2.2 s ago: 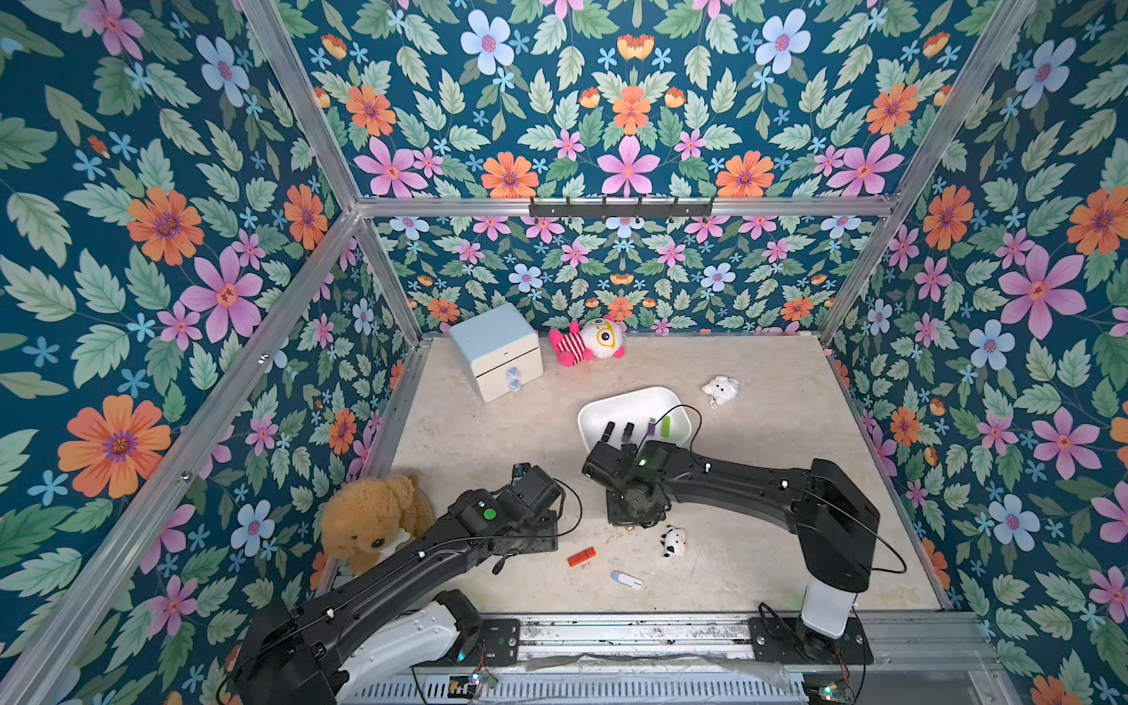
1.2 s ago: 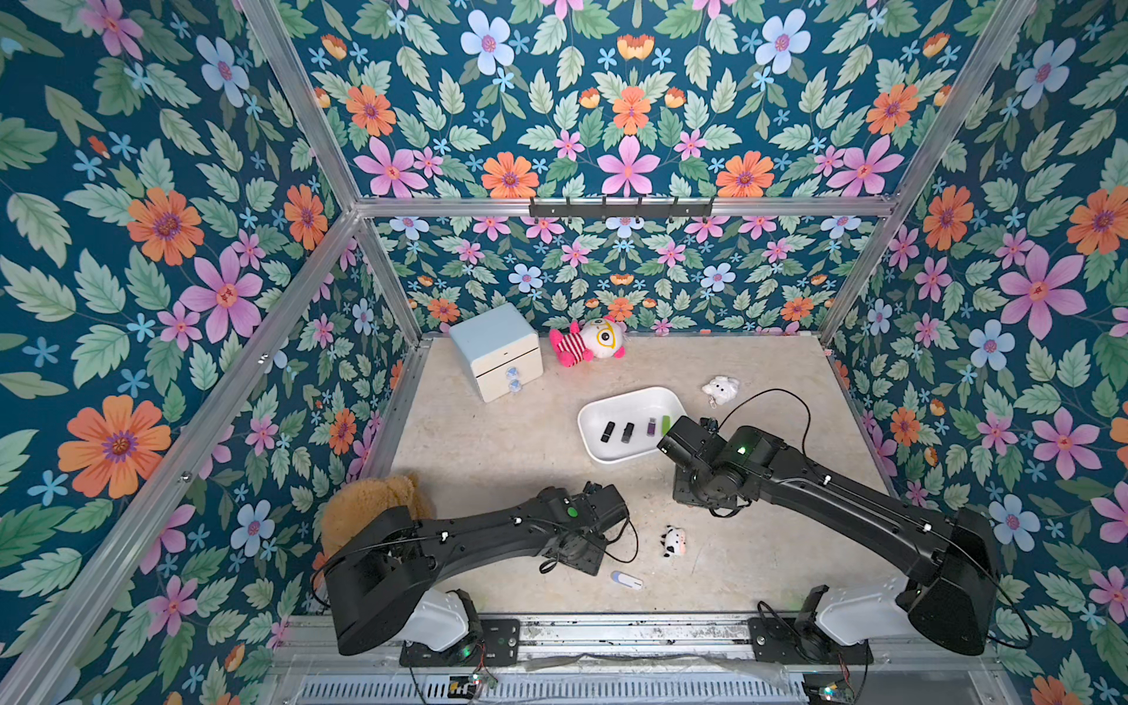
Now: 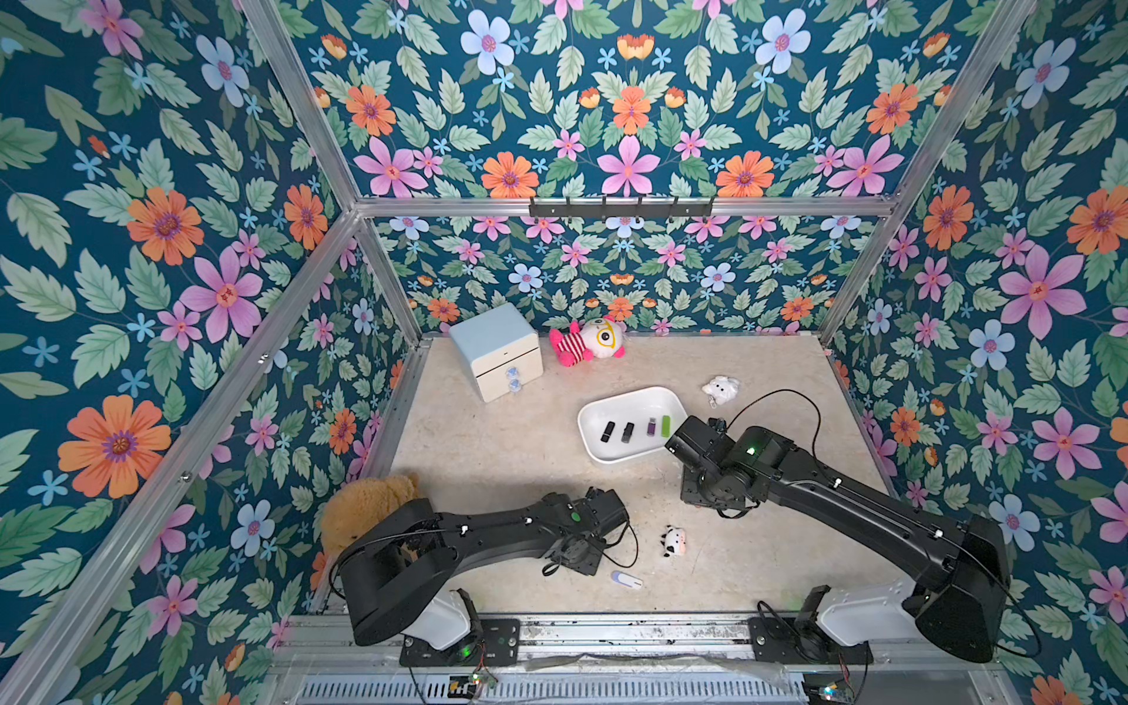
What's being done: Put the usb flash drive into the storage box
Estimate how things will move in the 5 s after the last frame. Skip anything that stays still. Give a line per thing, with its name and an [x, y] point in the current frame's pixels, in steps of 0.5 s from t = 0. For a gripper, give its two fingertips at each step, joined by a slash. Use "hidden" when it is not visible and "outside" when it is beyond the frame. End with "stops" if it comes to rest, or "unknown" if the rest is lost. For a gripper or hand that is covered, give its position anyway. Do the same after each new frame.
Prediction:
orange-red usb flash drive: hidden hidden hidden [686, 458] [654, 430] [644, 425] stops
robot's left gripper: [572, 556]/[585, 561] [573, 558]/[581, 560] [575, 554]/[583, 557] [580, 516]/[588, 518] [554, 472]/[561, 473] [545, 470]/[553, 471] [545, 473]/[553, 474] [544, 475]/[551, 476] [550, 459]/[557, 460] [566, 434]/[574, 436] [598, 420]/[605, 422]
robot's right gripper: [696, 493]/[702, 494] [697, 492]/[703, 493] [696, 477]/[701, 478] [685, 453]/[691, 454] [655, 421]/[660, 422] [641, 418]/[645, 418] [643, 425]/[648, 425] [641, 425]/[646, 425] [637, 425]/[650, 425] [646, 400]/[661, 402] [698, 424]/[716, 427]

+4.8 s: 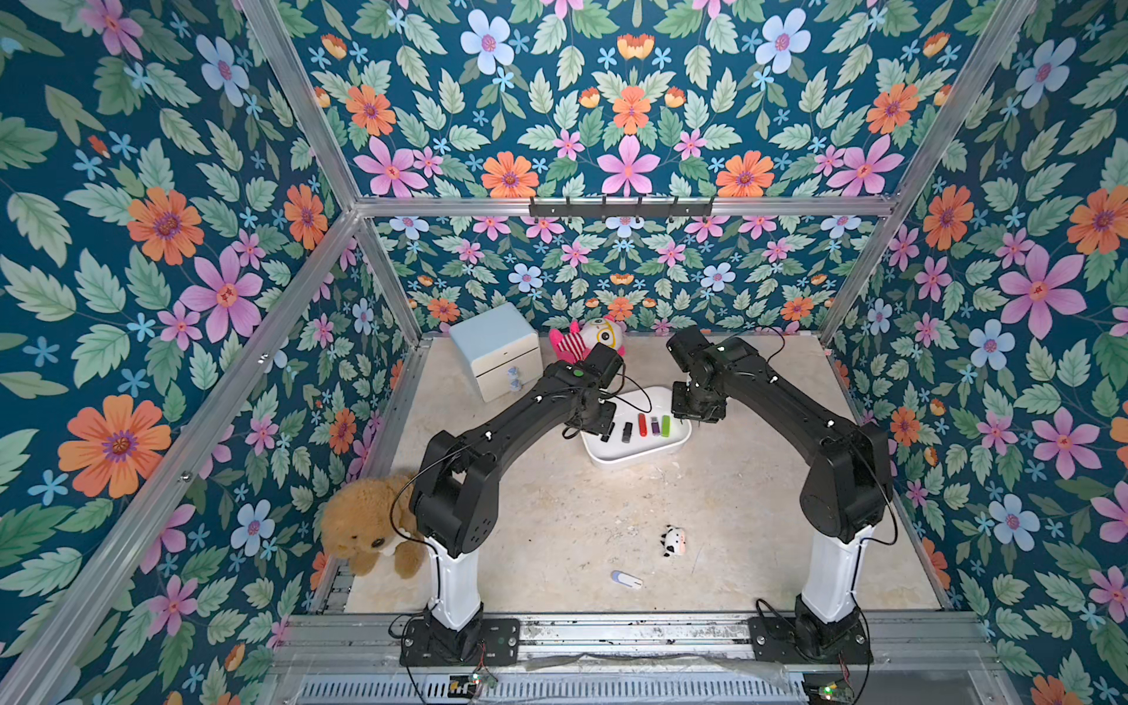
robot's left gripper: [589, 423]/[596, 425] [611, 426]/[618, 428] [614, 435]/[620, 437] [613, 438]/[619, 440] [611, 439]/[618, 442] [608, 437]/[621, 441] [592, 406]/[610, 410] [533, 448]/[564, 453] [506, 473]/[540, 474] stops
robot's right gripper: [680, 415]/[698, 417] [720, 431]/[740, 436] [733, 432]/[753, 438] [734, 434]/[754, 440] [734, 437]/[754, 443] [735, 439]/[754, 445] [706, 468]/[736, 472] [641, 545]/[671, 530] [614, 583]/[639, 563] [621, 592]/[643, 572] [620, 588]/[636, 573]

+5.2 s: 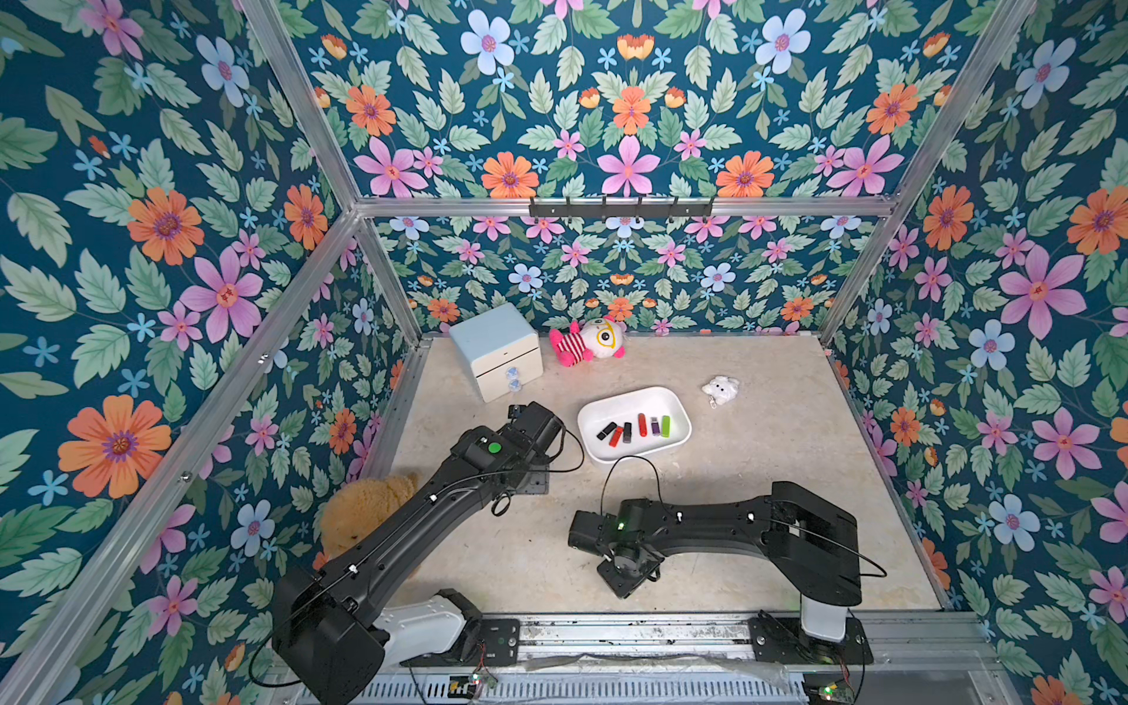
robot's right gripper: [621, 586]/[634, 574] [625, 583]/[630, 577] [624, 575]/[630, 569] [627, 477]/[634, 474] [636, 410]/[642, 408] [637, 418]/[643, 416] [635, 415]/[641, 413] [634, 422]/[640, 420] [634, 422]/[640, 421] [631, 423]/[643, 420] [632, 414]/[649, 410]

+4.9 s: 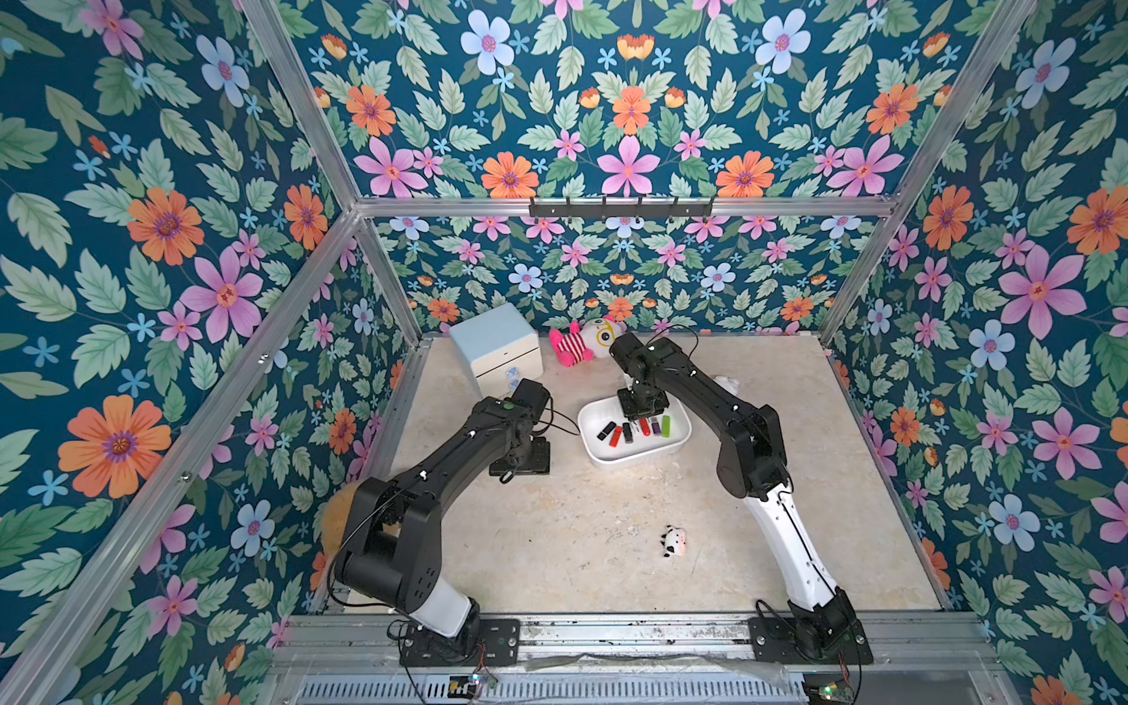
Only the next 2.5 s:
robot's left gripper: [508, 469]/[540, 469] [483, 444]/[529, 444] [435, 451]/[486, 447] [442, 447]/[486, 440] [437, 433]/[480, 424] [438, 434]/[480, 424]
robot's right gripper: [632, 417]/[646, 414] [645, 428]/[687, 417] [740, 434]/[792, 437] [793, 439]/[844, 458] [787, 445]/[832, 462] [767, 435]/[812, 445]

